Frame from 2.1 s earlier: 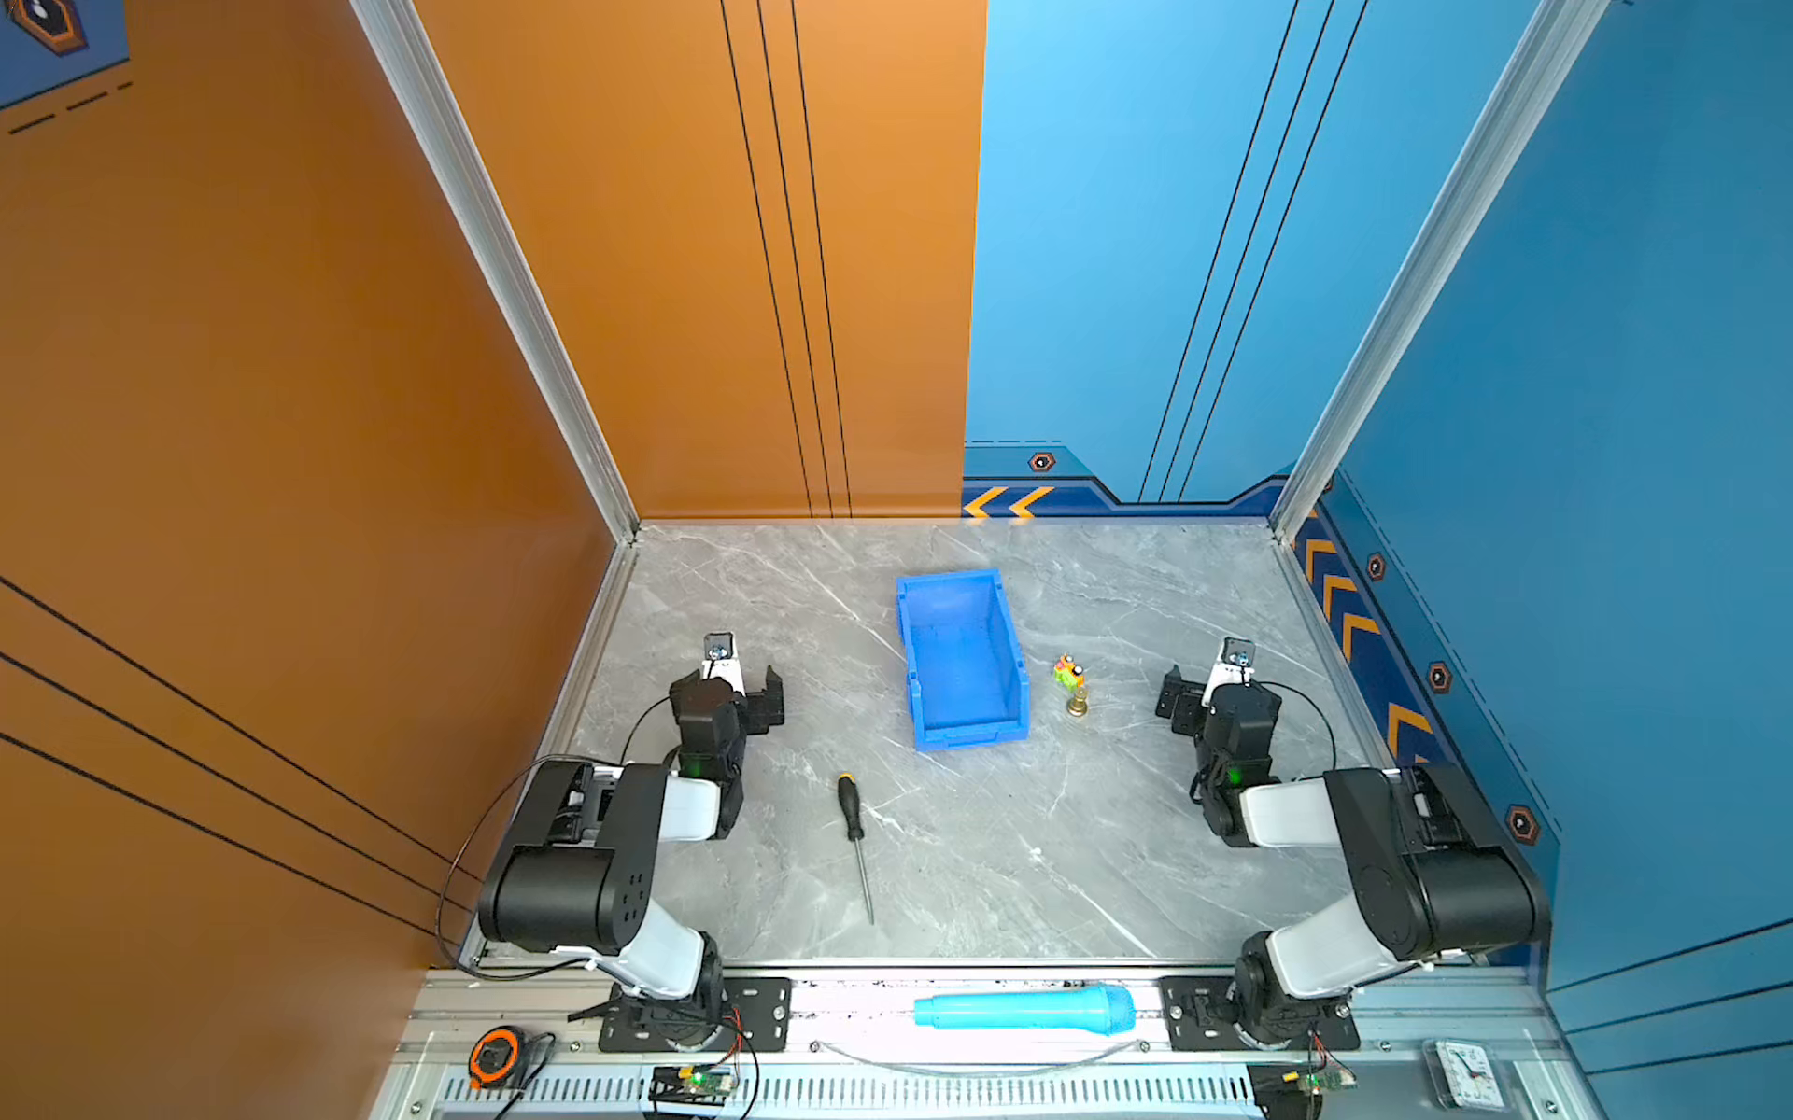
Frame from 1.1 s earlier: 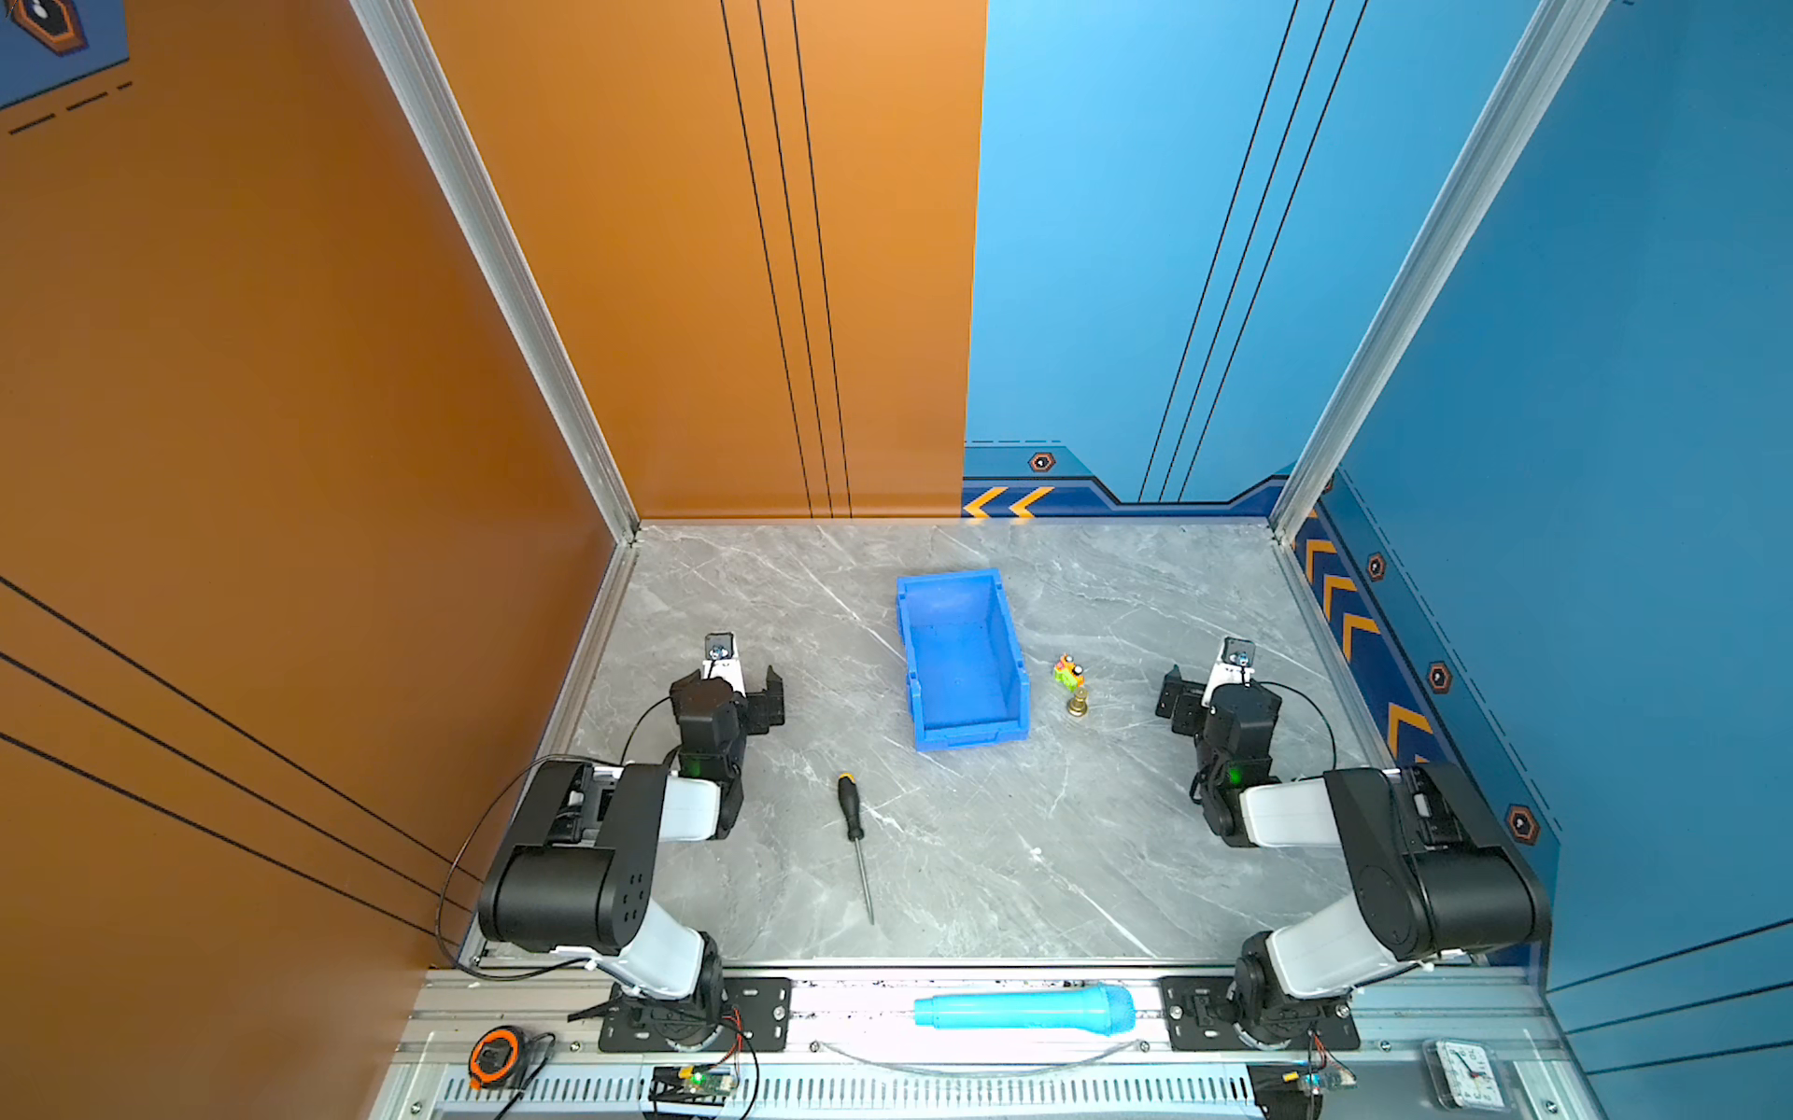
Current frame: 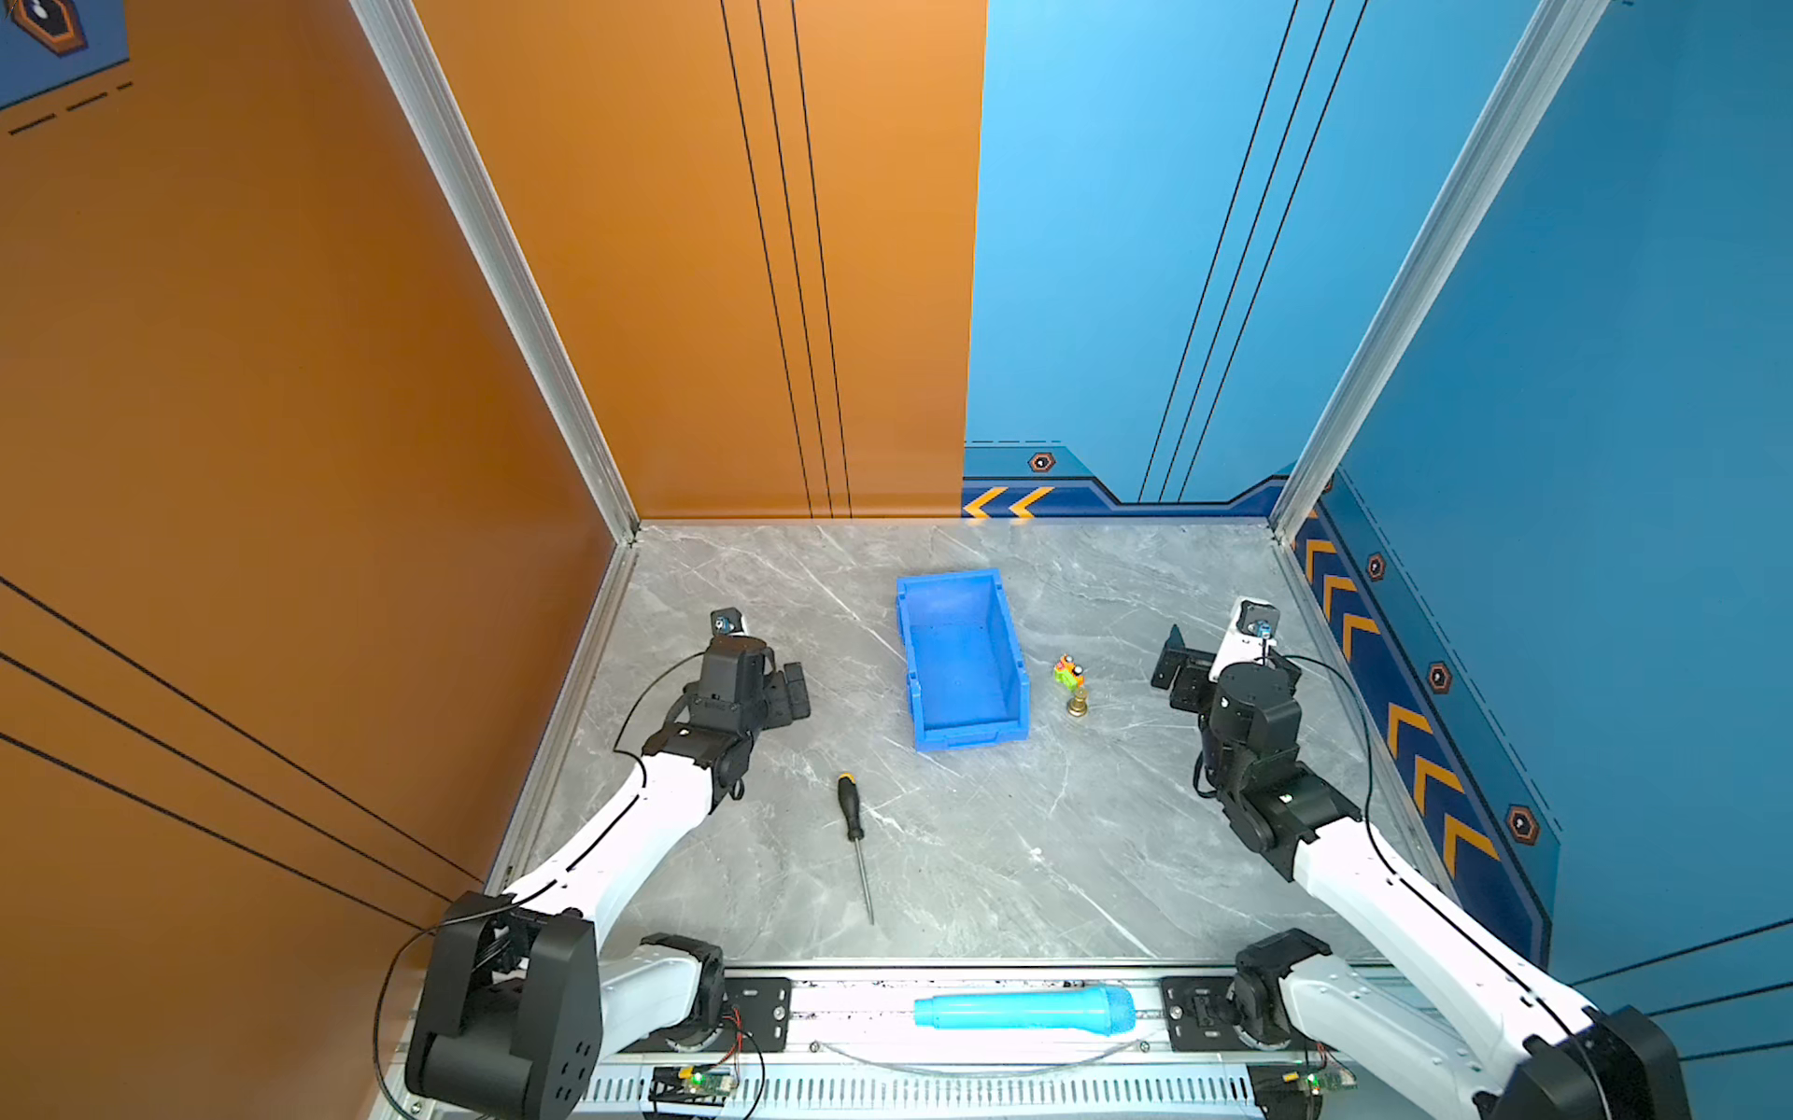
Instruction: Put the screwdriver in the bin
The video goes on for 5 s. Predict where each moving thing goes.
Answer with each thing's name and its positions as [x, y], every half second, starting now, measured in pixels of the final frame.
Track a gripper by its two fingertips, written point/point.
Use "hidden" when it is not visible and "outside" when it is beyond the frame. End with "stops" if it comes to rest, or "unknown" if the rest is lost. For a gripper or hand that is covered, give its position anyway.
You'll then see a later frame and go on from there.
black-handled screwdriver: [855, 843] [855, 843] [855, 843] [856, 842] [864, 838] [885, 832] [952, 735] [952, 660] [959, 657] [961, 670] [961, 672]
left gripper: [728, 669]/[796, 666] [810, 719]/[867, 724] [835, 775]/[888, 773] [839, 798]/[866, 798] [848, 798]/[870, 798] [871, 788]/[893, 788] [941, 694]/[963, 694] [939, 631]/[958, 631] [945, 630]/[965, 630] [947, 644]/[969, 644] [947, 647]/[969, 647]
right gripper: [1171, 627]/[1252, 647] [1113, 693]/[1192, 691] [1066, 723]/[1136, 712] [1062, 728]/[1132, 717] [1063, 727]/[1133, 716] [1068, 722]/[1141, 714] [1072, 715]/[1148, 709] [1068, 704]/[1141, 695] stops

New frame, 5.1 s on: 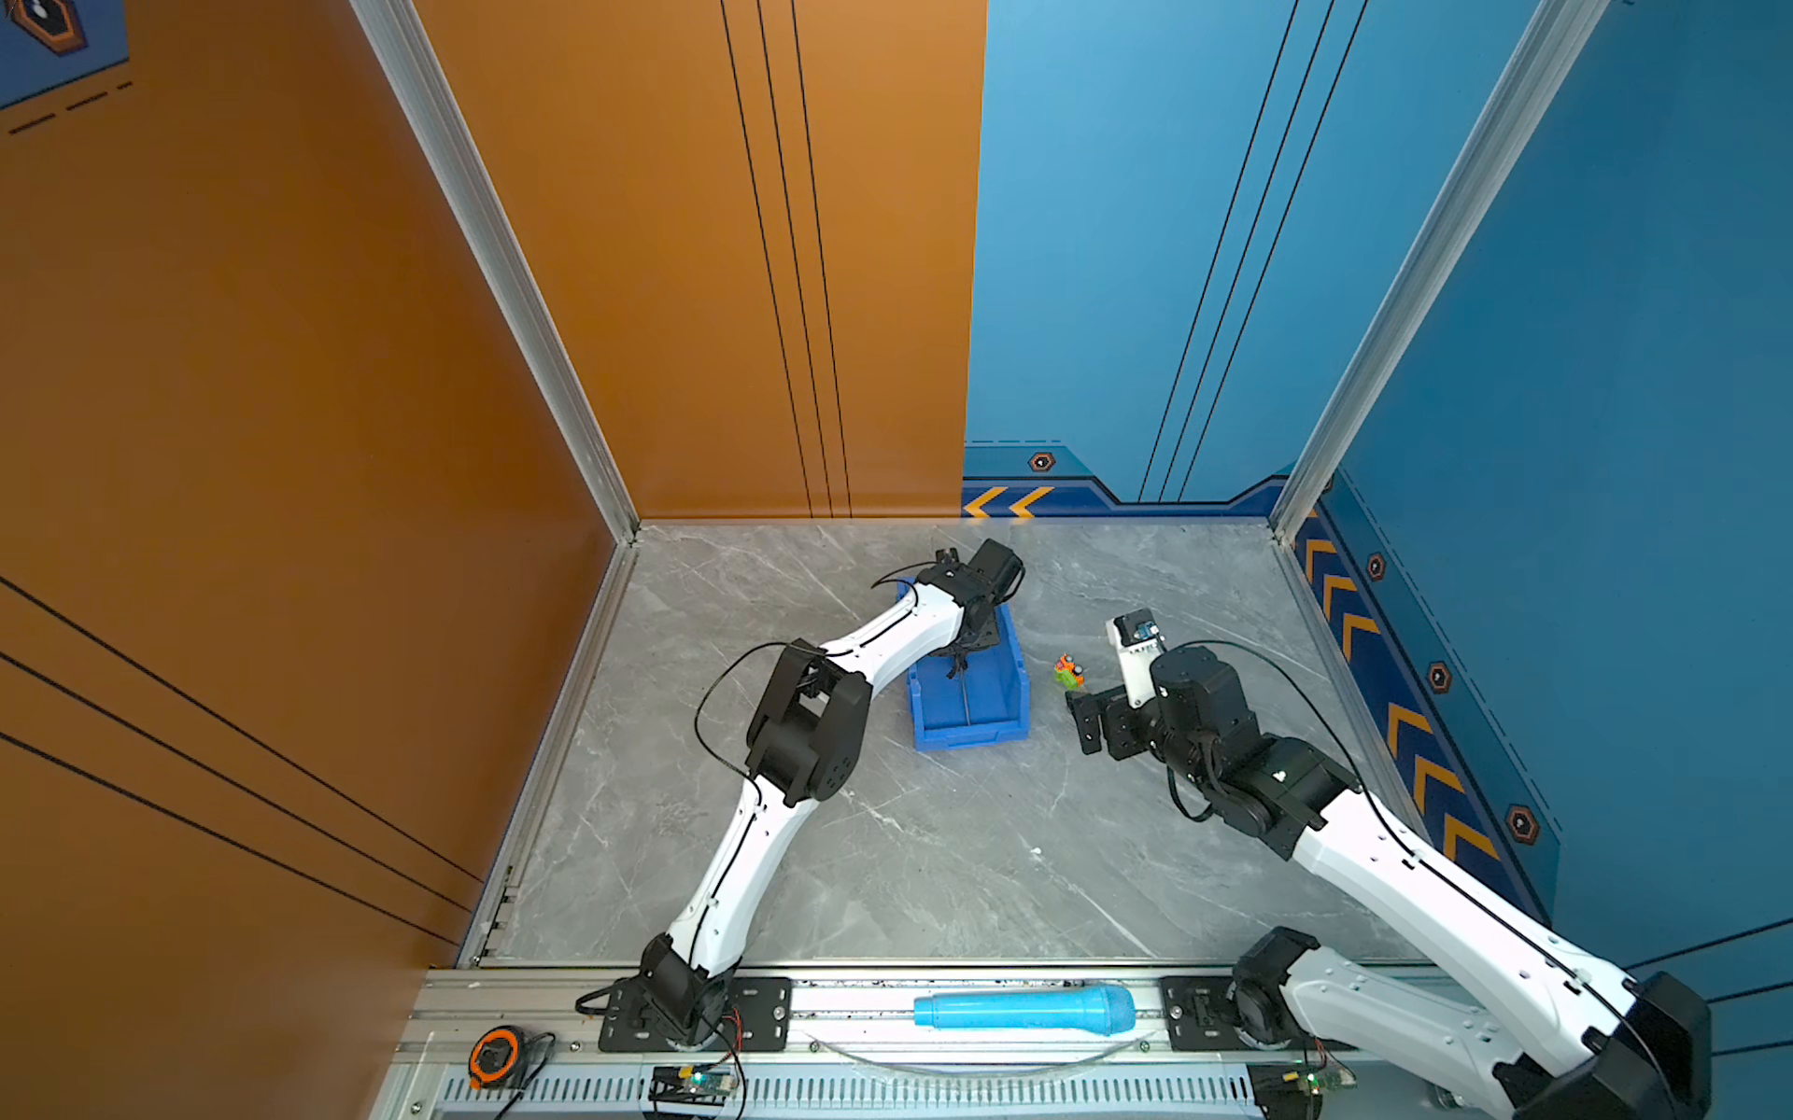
left gripper: [947, 647]/[969, 647] [950, 630]/[988, 630] [952, 642]/[999, 643] [888, 700]/[944, 702] [713, 733]/[800, 721] [639, 743]/[735, 716] [655, 724]/[743, 706] [666, 701]/[750, 686] [676, 684]/[756, 670] stops
right gripper: [1070, 697]/[1143, 689] [1080, 694]/[1156, 690] [1094, 689]/[1175, 691] [1124, 688]/[1207, 693] [1157, 700]/[1236, 706] [1165, 701]/[1238, 706] [1158, 691]/[1231, 697] [1157, 678]/[1230, 684] [1159, 666]/[1232, 673] stops

